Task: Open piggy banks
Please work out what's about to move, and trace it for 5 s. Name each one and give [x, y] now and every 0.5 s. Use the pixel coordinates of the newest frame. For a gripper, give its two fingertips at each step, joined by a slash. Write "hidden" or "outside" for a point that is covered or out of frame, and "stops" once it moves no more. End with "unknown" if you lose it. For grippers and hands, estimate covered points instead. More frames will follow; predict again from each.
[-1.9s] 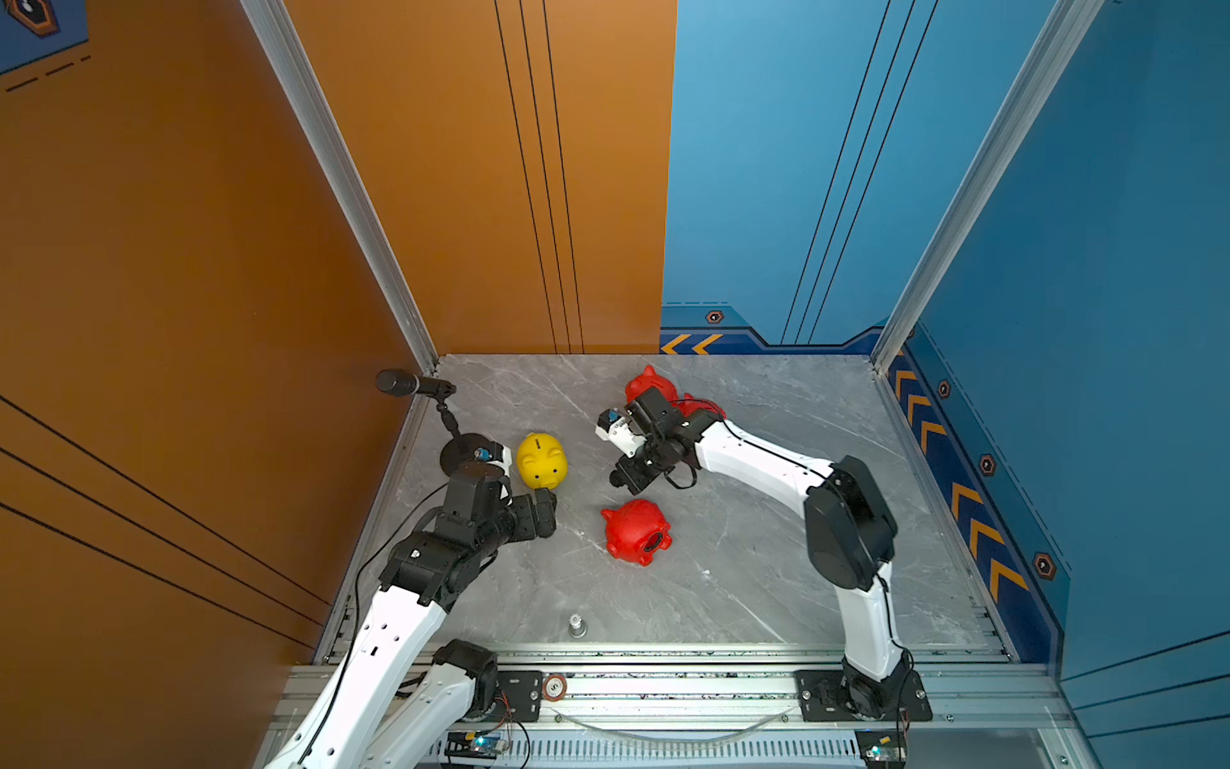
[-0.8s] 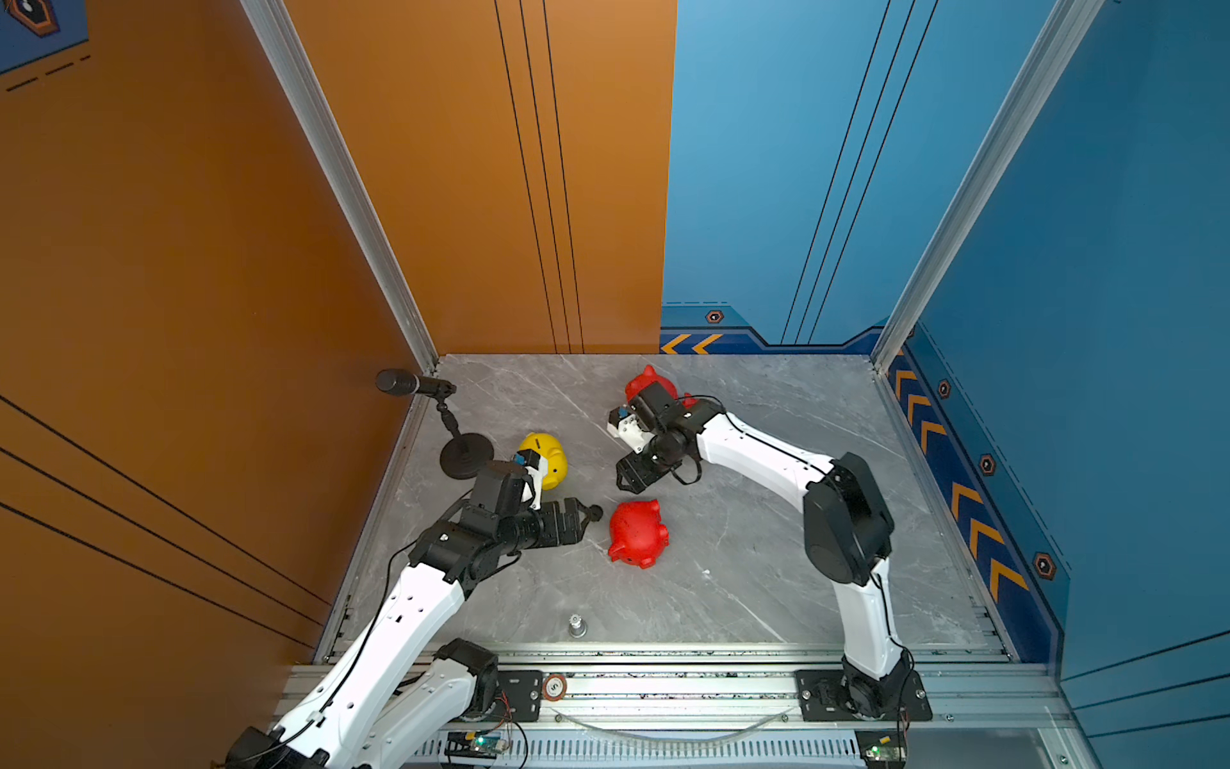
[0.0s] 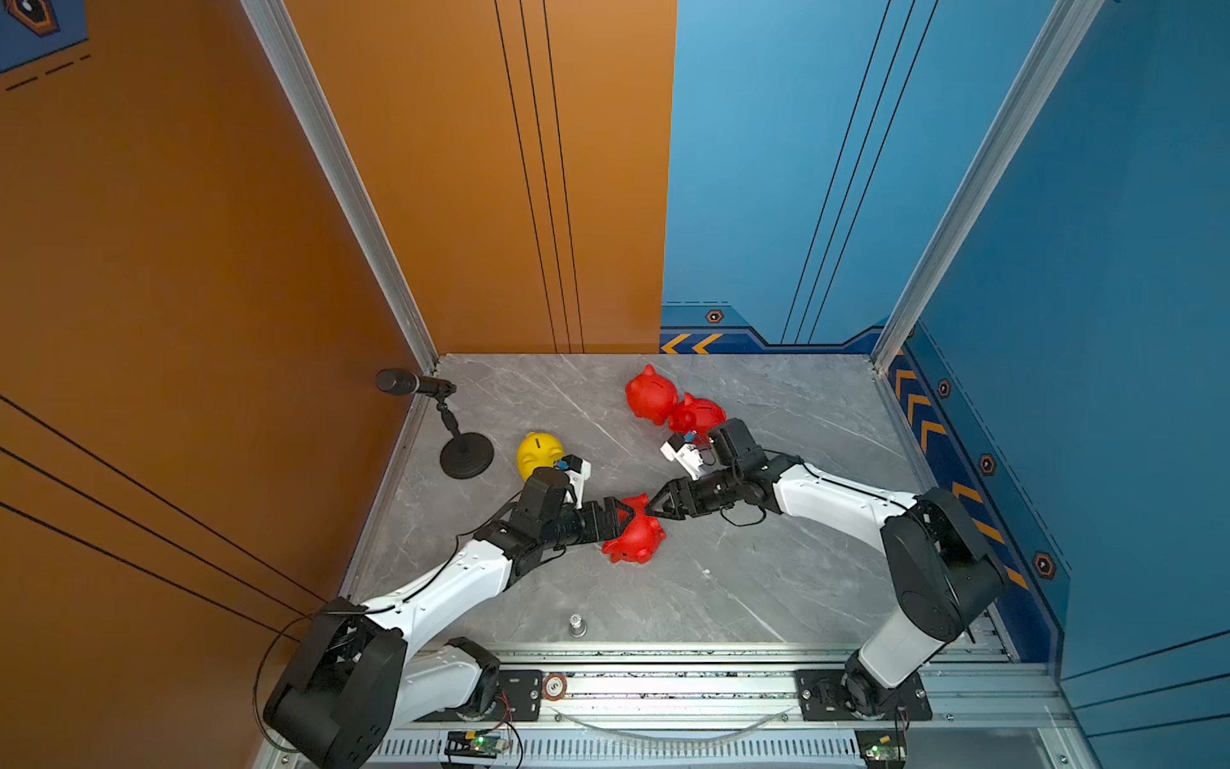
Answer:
red piggy bank: [632, 531] [627, 534] [621, 537] [617, 538] [615, 525] [613, 514] [615, 505] [616, 496] [622, 496] [628, 496] [633, 489]
robot's left gripper: [597, 520]/[633, 514] [604, 516]/[638, 508] [609, 516]/[643, 507] [605, 511]/[638, 500] [584, 492]/[614, 479] [565, 511]/[591, 489] [574, 513]/[593, 489] [587, 497]/[597, 475] [592, 492]/[602, 472] [598, 487]/[608, 472] [612, 484]/[630, 473]
robot's right gripper: [647, 511]/[664, 508] [643, 526]/[653, 526] [631, 534]/[641, 535] [617, 534]/[626, 535] [614, 530]/[621, 531] [620, 518]/[625, 520] [625, 512]/[629, 514] [628, 514]/[632, 518] [628, 511]/[633, 515] [632, 510]/[637, 514] [656, 507]/[675, 509]

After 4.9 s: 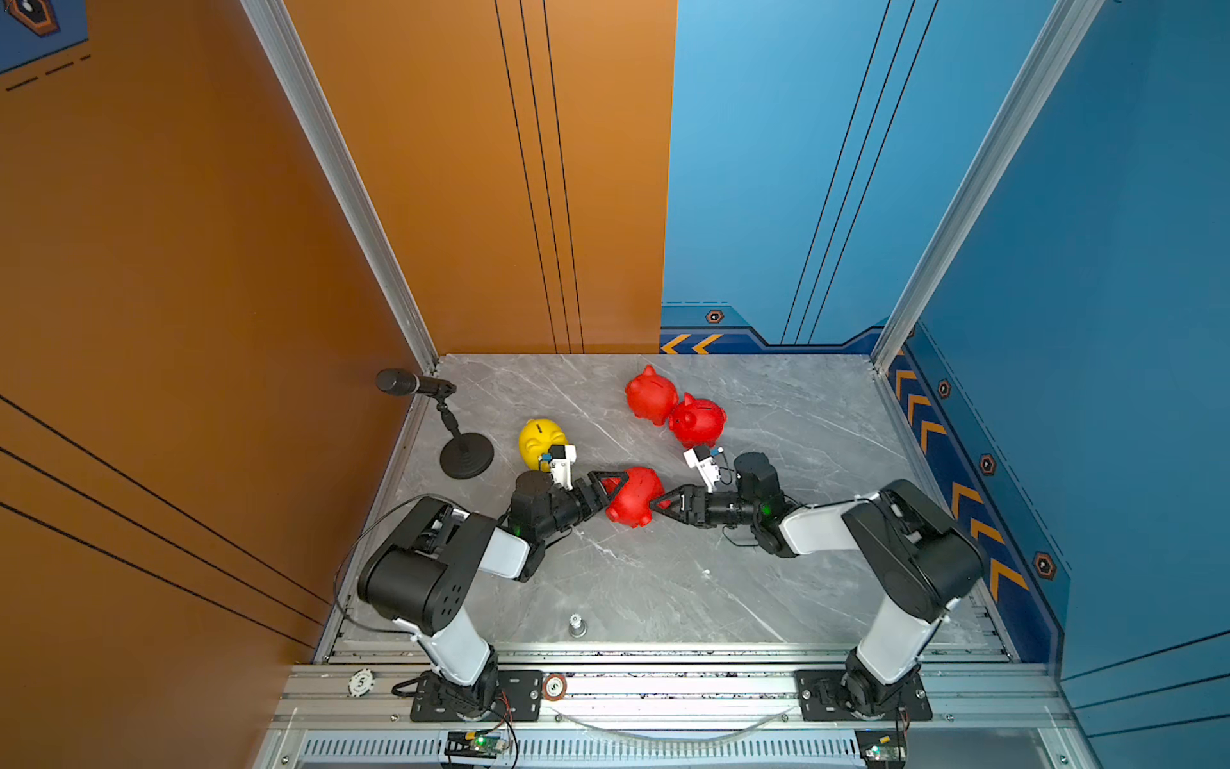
red piggy bank: [632, 496] [636, 459] [607, 456] [600, 463] stops
red piggy bank: [696, 421] [696, 421] [696, 421] [696, 421] [696, 421] [695, 422] [691, 440] [685, 471] [681, 487] [680, 490] [692, 516]
robot's left gripper: [611, 489]/[626, 477] [610, 445]/[642, 445] [586, 446]/[623, 448] [572, 455]/[618, 454] [573, 448]/[621, 449] [578, 468]/[625, 479] [582, 486]/[626, 504] [601, 485]/[643, 506] [652, 463]/[687, 481] [676, 444]/[704, 453] [687, 486]/[715, 500]
robot's right gripper: [651, 505]/[665, 510] [688, 513]/[723, 506] [711, 501]/[753, 488] [714, 489]/[758, 476] [696, 426]/[736, 421] [675, 392]/[707, 388] [664, 406]/[692, 399] [656, 469]/[679, 454] [712, 476]/[748, 474] [719, 513]/[756, 517] [729, 501]/[766, 509]

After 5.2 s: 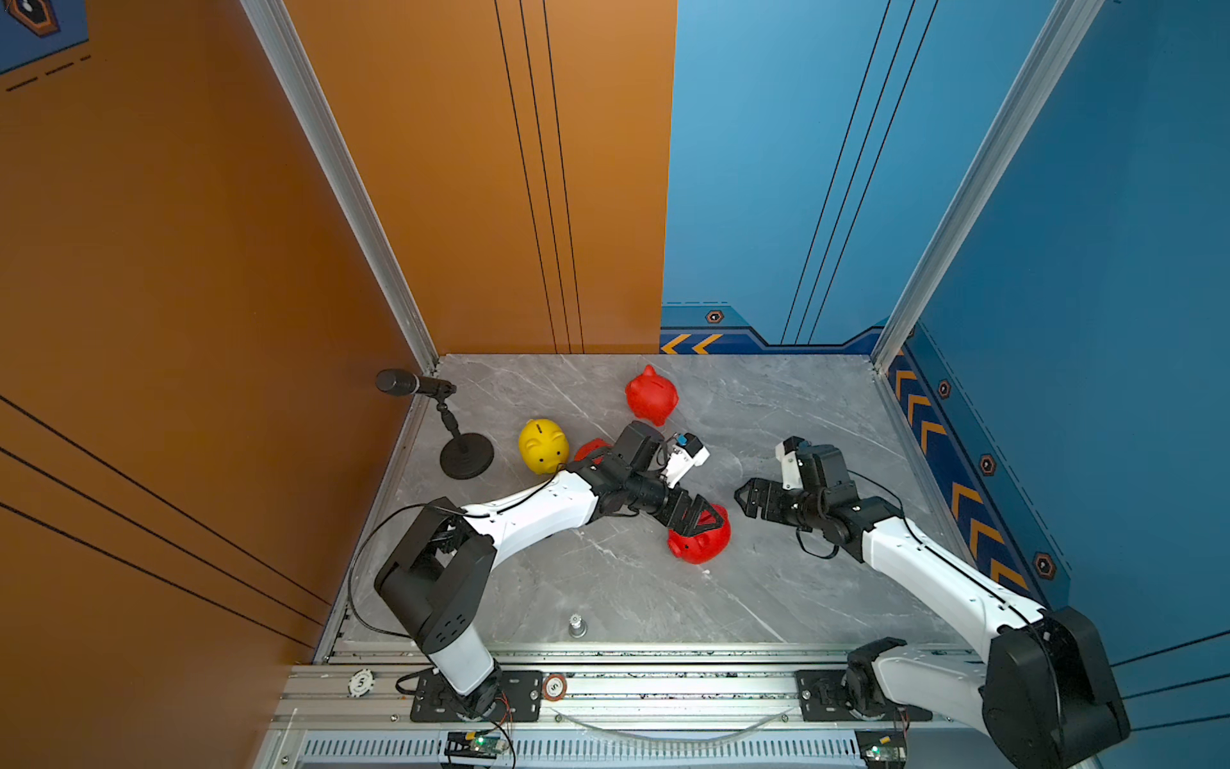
red piggy bank: [700, 533] [701, 536] [701, 536] [691, 534] [678, 531] [678, 538] [663, 540] [660, 540] [657, 537] stops
robot's left gripper: [692, 503]/[721, 523] [684, 511]/[721, 543] [678, 518]/[716, 552] [680, 521]/[713, 548] [648, 530]/[680, 531] [642, 536]/[676, 528] [634, 534]/[670, 531] [632, 520]/[669, 522] [635, 515]/[676, 520] [634, 515]/[672, 513] [635, 513]/[670, 509]
robot's right gripper: [736, 495]/[774, 503] [745, 498]/[784, 504] [746, 498]/[786, 503] [746, 496]/[785, 501] [732, 489]/[767, 489] [716, 495]/[750, 492] [707, 504]/[741, 500] [697, 532]/[733, 524] [680, 539]/[716, 529] [683, 537]/[719, 528] [688, 530]/[701, 525]

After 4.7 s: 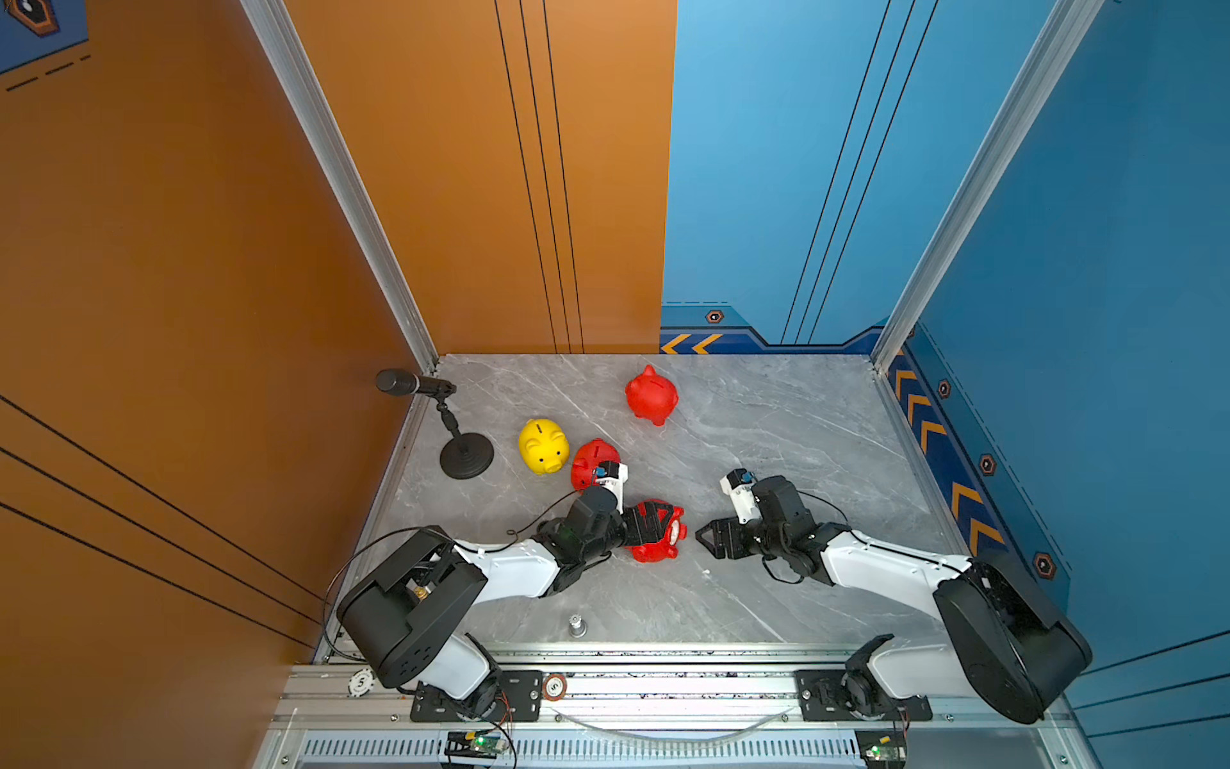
robot's right gripper: [696, 536]/[724, 531] [681, 526]/[690, 521] [670, 530]/[677, 527] [668, 528]/[674, 524] [666, 526]/[671, 523] [665, 525]/[666, 523] [663, 526]/[665, 525] [666, 533]/[667, 531] [669, 535]/[670, 533] [675, 539]/[675, 537] [678, 539]/[679, 538]

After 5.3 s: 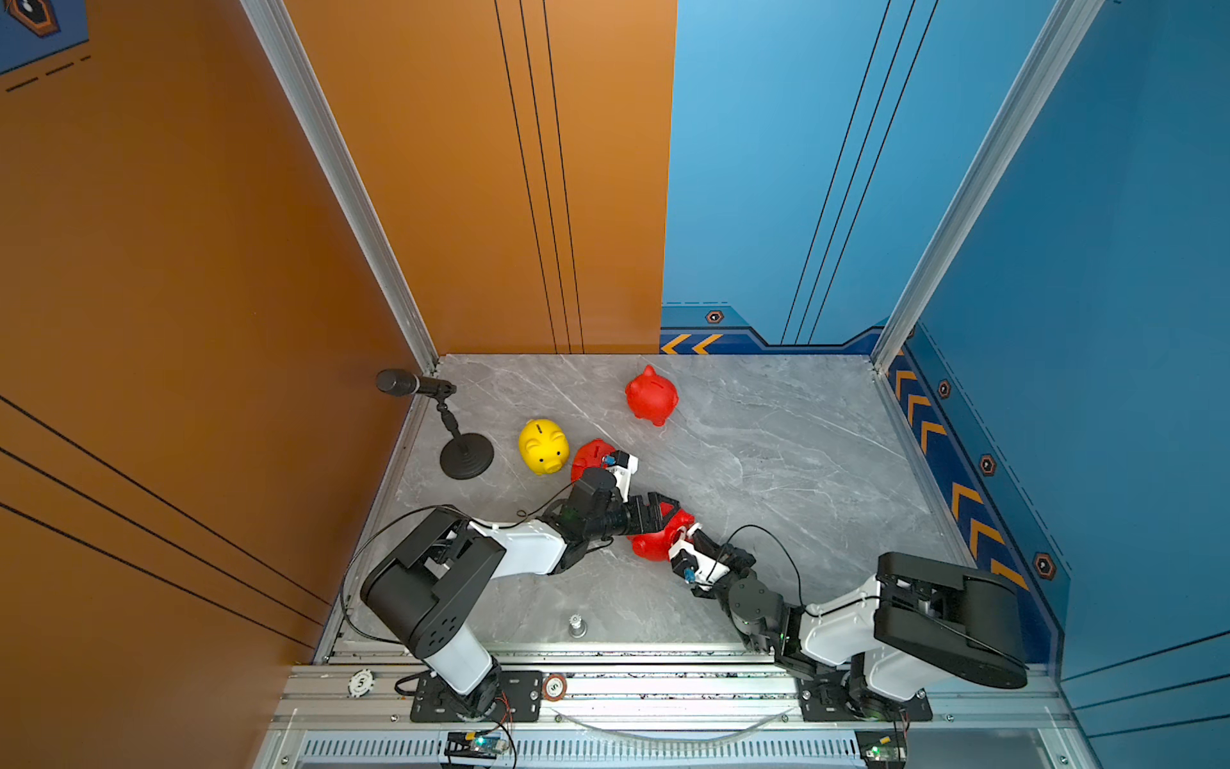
robot's left gripper: [646, 515]/[677, 511] [646, 514]/[677, 511] [649, 515]/[681, 512] [651, 520]/[683, 516] [647, 527]/[681, 524] [636, 526]/[669, 521] [618, 526]/[650, 518] [595, 525]/[626, 515] [592, 541]/[621, 530] [599, 543]/[626, 532] [608, 536]/[632, 526]
robot's right gripper: [696, 532]/[697, 530] [729, 483]/[730, 482] [683, 479]/[685, 478] [667, 487]/[685, 482] [693, 499]/[723, 494] [679, 548]/[703, 544] [651, 561]/[674, 557] [638, 549]/[659, 547] [635, 536]/[651, 537] [635, 524]/[647, 527] [638, 519]/[648, 523]

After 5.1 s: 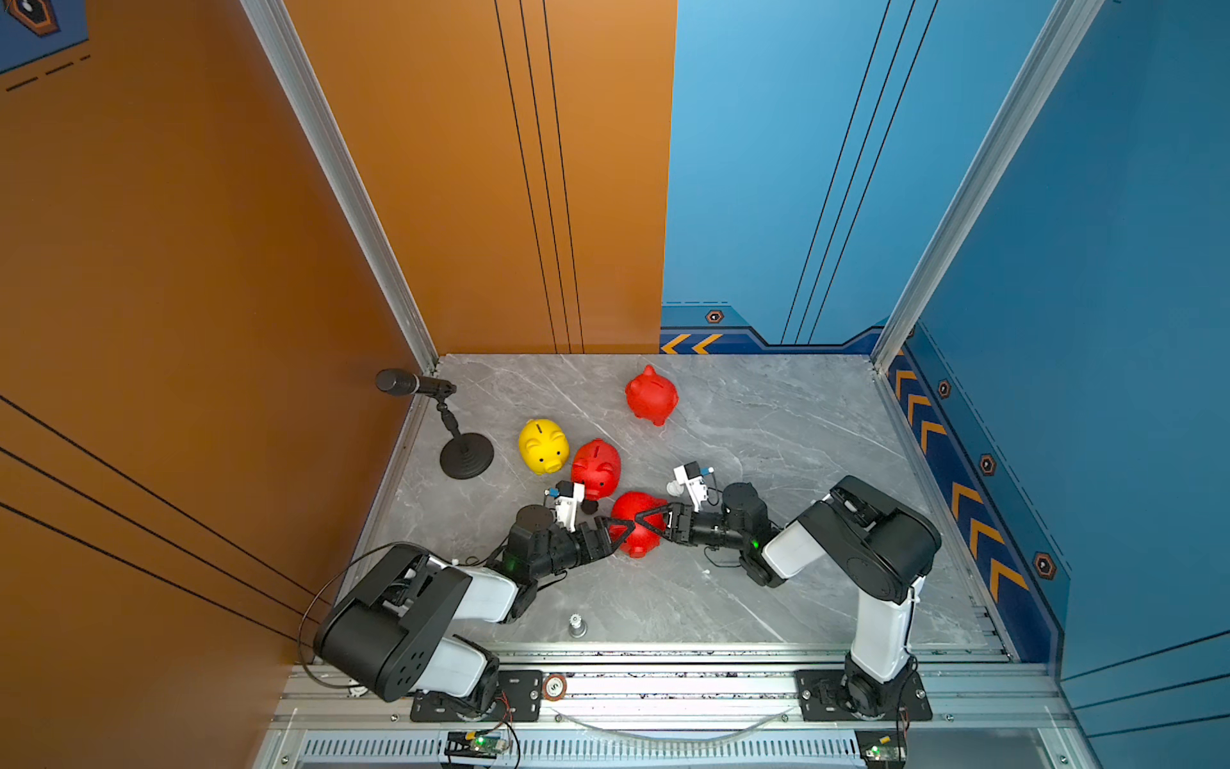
red piggy bank: [638, 523] [640, 519] [646, 519] [638, 533] [622, 543] [614, 546] [634, 507] [652, 470] [657, 451] stops
red piggy bank: [652, 396] [652, 396] [652, 396] [652, 396] [647, 394] [647, 396] [684, 410] [725, 449] [752, 497] [737, 527] [725, 543]
robot's left gripper: [610, 535]/[632, 525] [613, 532]/[632, 524] [618, 531]/[642, 525] [612, 537]/[647, 540] [588, 546]/[625, 551] [583, 549]/[620, 554] [599, 511]/[638, 518] [633, 448]/[673, 454] [639, 440]/[677, 447] [640, 438]/[680, 446] [641, 423]/[688, 431]
robot's right gripper: [638, 518]/[648, 523] [642, 513]/[652, 518] [669, 469]/[690, 472] [654, 416]/[690, 408] [631, 402]/[666, 384] [619, 383]/[655, 365] [654, 394]/[686, 379] [719, 429]/[757, 422] [731, 470]/[771, 465] [699, 510]/[734, 495] [701, 501]/[740, 483]

